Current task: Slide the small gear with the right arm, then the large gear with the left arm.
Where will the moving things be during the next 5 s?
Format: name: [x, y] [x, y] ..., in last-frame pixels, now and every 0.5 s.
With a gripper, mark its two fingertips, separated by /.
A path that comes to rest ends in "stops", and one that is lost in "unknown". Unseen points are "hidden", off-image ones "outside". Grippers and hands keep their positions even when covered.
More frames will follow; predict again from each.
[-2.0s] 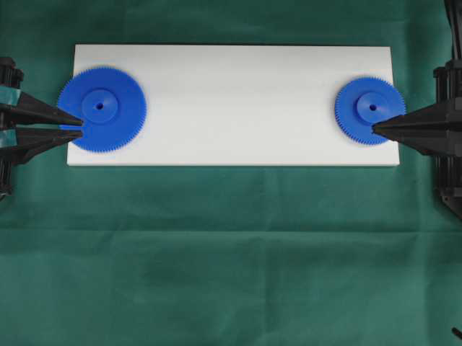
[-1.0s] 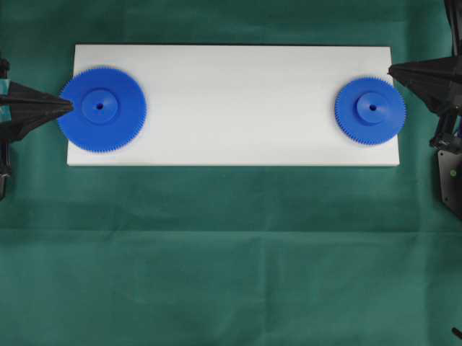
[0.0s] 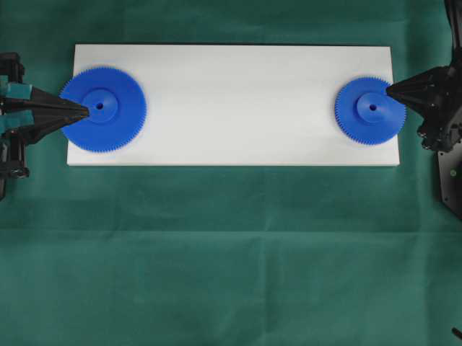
small blue gear: [370, 110] [370, 110] [369, 109] [368, 108] [365, 108] [361, 107] [297, 101] [210, 102] [172, 109] stops
large blue gear: [102, 109] [102, 109] [102, 109] [102, 109] [102, 109] [102, 109] [102, 109] [102, 109] [92, 111] stops
robot's right gripper: [387, 101]/[398, 82] [380, 102]/[393, 87] [373, 107]/[386, 93] [368, 110]/[382, 97] [371, 113]/[386, 101] [369, 114]/[384, 102] [307, 114]/[320, 100] [204, 110]/[214, 91] [171, 120]/[180, 100] stops

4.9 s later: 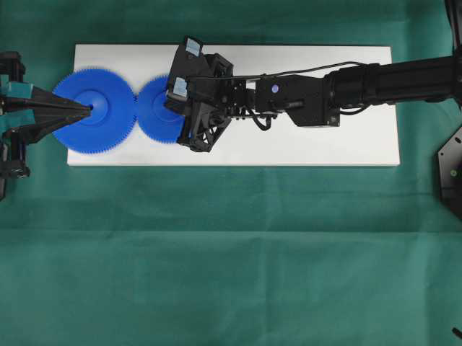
small blue gear: [172, 109] [195, 114] [249, 109] [326, 109] [364, 110] [369, 109] stops
robot's left gripper: [82, 106]/[82, 107] [82, 107]/[82, 107] [83, 108]/[83, 108] [84, 108]/[84, 108] [90, 112]/[90, 112] [90, 112]/[90, 112] [90, 112]/[90, 112] [90, 111]/[90, 111] [88, 92]/[88, 92] [82, 93]/[82, 93] [86, 97]/[86, 97]
robot's right gripper: [172, 120]/[180, 100] [181, 123]/[190, 103] [255, 119]/[266, 102] [335, 118]/[349, 106] [373, 117]/[390, 108] [373, 115]/[389, 104] [368, 96]/[383, 83] [371, 87]/[383, 70] [370, 92]/[379, 74] [369, 94]/[378, 76] [367, 98]/[376, 79]

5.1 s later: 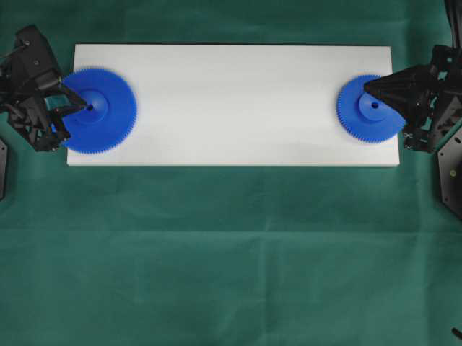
large blue gear: [92, 111] [98, 109] [107, 106] [145, 103] [250, 98] [294, 106] [301, 107] [302, 108] [238, 104] [162, 108] [104, 121]
robot's left gripper: [87, 97]/[87, 97] [94, 97]/[94, 97] [95, 99]/[95, 99] [138, 99]/[138, 99] [252, 95]/[252, 95] [307, 104]/[307, 104] [310, 105]/[310, 105] [309, 105]/[309, 105] [240, 105]/[240, 105] [151, 105]/[151, 105] [93, 117]/[93, 117]
robot's right gripper: [367, 99]/[376, 80] [367, 99]/[376, 80] [367, 99]/[376, 80] [367, 99]/[376, 81] [367, 101]/[376, 82] [368, 104]/[377, 86] [369, 105]/[377, 86] [368, 105]/[377, 86] [368, 105]/[377, 86] [368, 106]/[377, 87] [368, 109]/[376, 90]

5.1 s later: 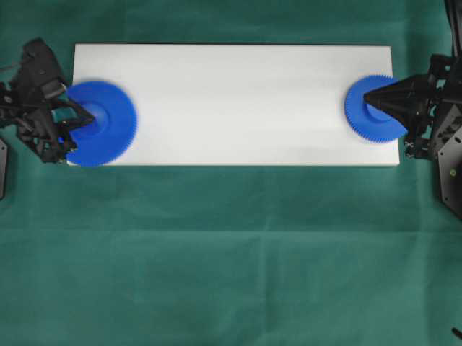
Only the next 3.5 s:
robot's left gripper: [86, 118]/[86, 118] [89, 115]/[89, 115] [106, 96]/[106, 96] [109, 89]/[109, 89] [112, 89]/[112, 89] [113, 93]/[113, 93] [115, 96]/[115, 96] [120, 113]/[120, 113]
robot's right gripper: [368, 109]/[376, 90] [368, 110]/[376, 91] [368, 110]/[376, 91] [367, 110]/[375, 91] [367, 110]/[375, 91] [367, 110]/[375, 91] [367, 110]/[375, 91] [364, 124]/[369, 103]

